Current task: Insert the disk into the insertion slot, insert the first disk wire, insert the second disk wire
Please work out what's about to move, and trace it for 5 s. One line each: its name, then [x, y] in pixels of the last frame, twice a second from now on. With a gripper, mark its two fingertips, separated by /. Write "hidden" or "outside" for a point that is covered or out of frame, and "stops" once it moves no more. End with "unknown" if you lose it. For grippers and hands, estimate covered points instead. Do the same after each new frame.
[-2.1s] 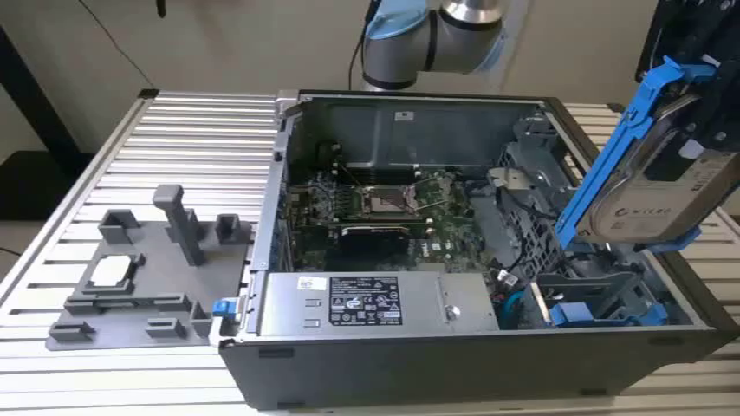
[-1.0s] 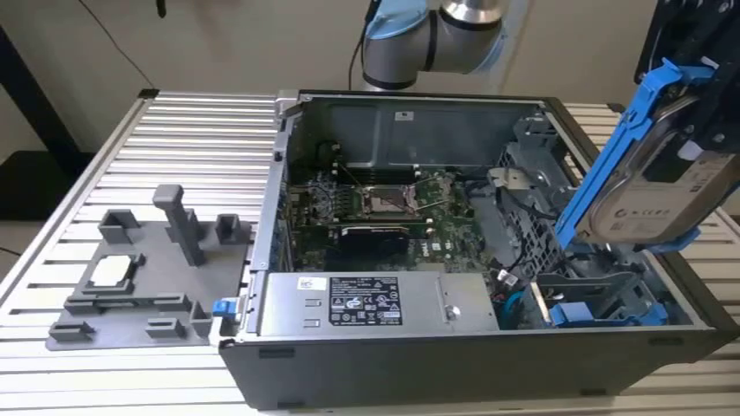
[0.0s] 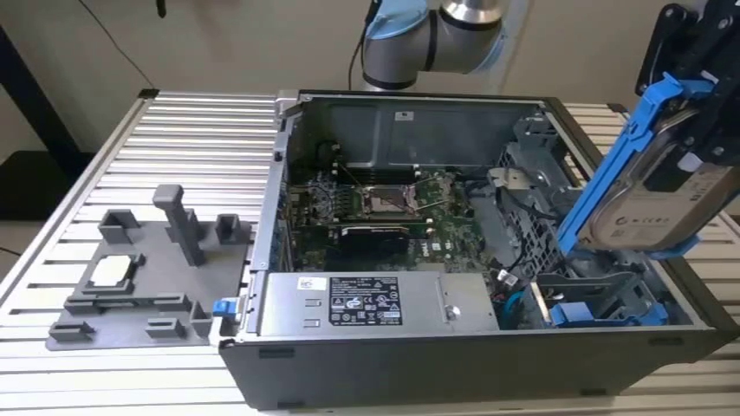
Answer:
hard disk in blue caddy: [671, 173] [675, 179] [679, 185] [683, 191] [687, 197] [685, 203] [679, 208] [674, 213] [668, 218] [663, 222] [661, 225]
gripper: [638, 166]/[655, 187] [642, 172]/[660, 192] [646, 177]/[665, 199] [650, 183]/[669, 205] [654, 189]/[674, 211] [658, 194]/[677, 217] [656, 200]/[675, 223] [652, 204]/[670, 227] [647, 206]/[664, 229] [640, 214]/[657, 236] [635, 219]/[651, 242]

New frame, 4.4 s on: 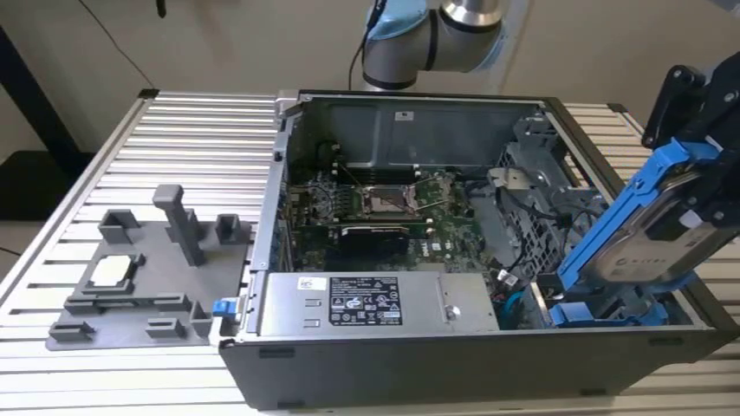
hard disk in blue caddy: [664, 222] [662, 224] [659, 227] [657, 229] [655, 232] [652, 235] [650, 237] [648, 238] [645, 241] [641, 244] [635, 247]
gripper: [641, 212]/[658, 235] [635, 219]/[651, 242] [635, 219]/[651, 242] [635, 219]/[651, 242] [634, 220]/[650, 243] [631, 224]/[646, 246] [630, 225]/[645, 247] [629, 226]/[644, 248] [627, 227]/[642, 249] [622, 228]/[637, 250] [616, 229]/[630, 251]

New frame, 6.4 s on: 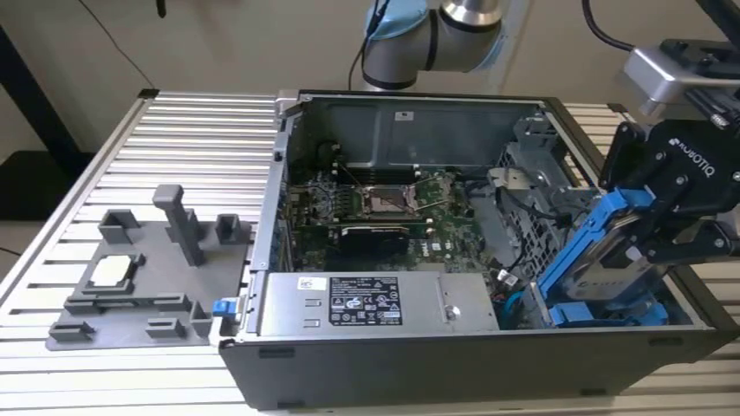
hard disk in blue caddy: [620, 258] [612, 262] [607, 264] [594, 279] [581, 296] [574, 307] [569, 315] stops
gripper: [600, 243]/[612, 264] [591, 246]/[603, 267] [586, 249]/[597, 269] [586, 249]/[597, 269] [584, 245]/[599, 272] [583, 242]/[601, 275] [584, 241]/[603, 274] [597, 240]/[616, 273] [612, 238]/[632, 271] [617, 237]/[637, 270] [621, 237]/[642, 270]

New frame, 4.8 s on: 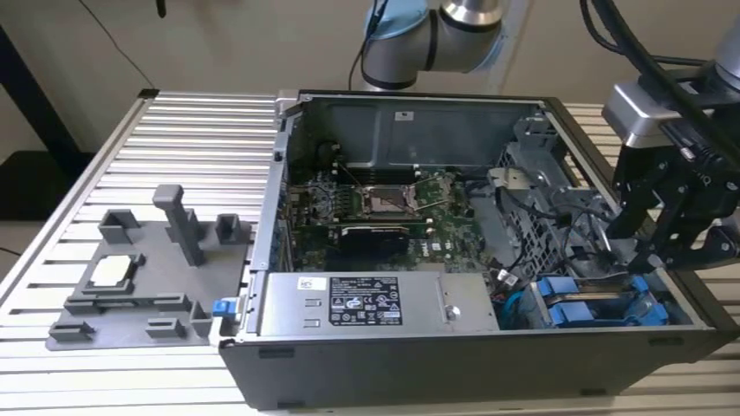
gripper: [618, 238]/[639, 270] [626, 237]/[647, 269] [629, 233]/[651, 265] [628, 229]/[649, 260] [626, 230]/[649, 260] [626, 230]/[651, 260] [629, 231]/[654, 261] [636, 231]/[663, 261] stops

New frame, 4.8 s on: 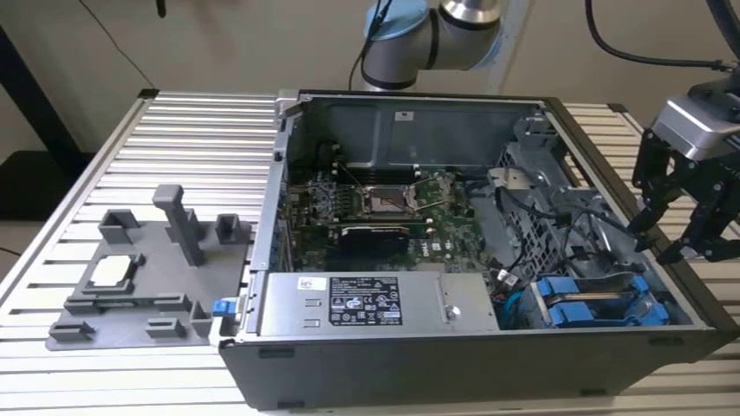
black disk wire: [599, 216] [600, 216] [601, 216] [602, 216] [602, 216] [599, 218] [593, 221] [589, 224] [586, 226] stops
gripper: [640, 231]/[668, 260] [645, 237]/[661, 255] [649, 242]/[656, 249] [650, 242]/[657, 249] [650, 242]/[657, 249] [646, 242]/[653, 250] [634, 244]/[641, 251] [626, 246]/[632, 254] [622, 251]/[628, 258] [620, 255]/[626, 262] [619, 259]/[624, 266]

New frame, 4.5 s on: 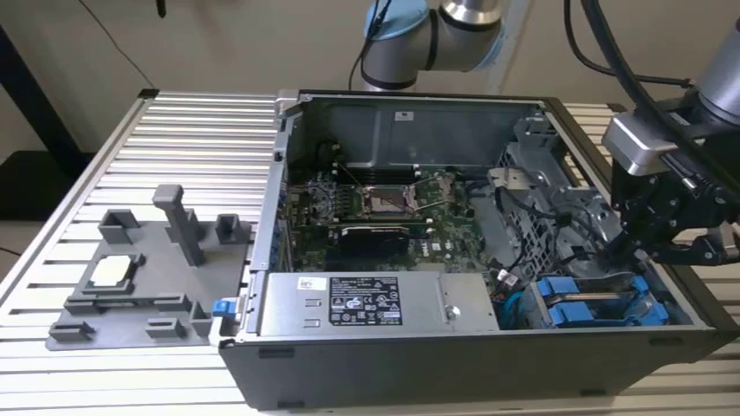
gripper: [620, 255]/[626, 262] [619, 259]/[624, 266] [619, 263]/[624, 270] [619, 266]/[624, 274] [619, 269]/[624, 277] stops

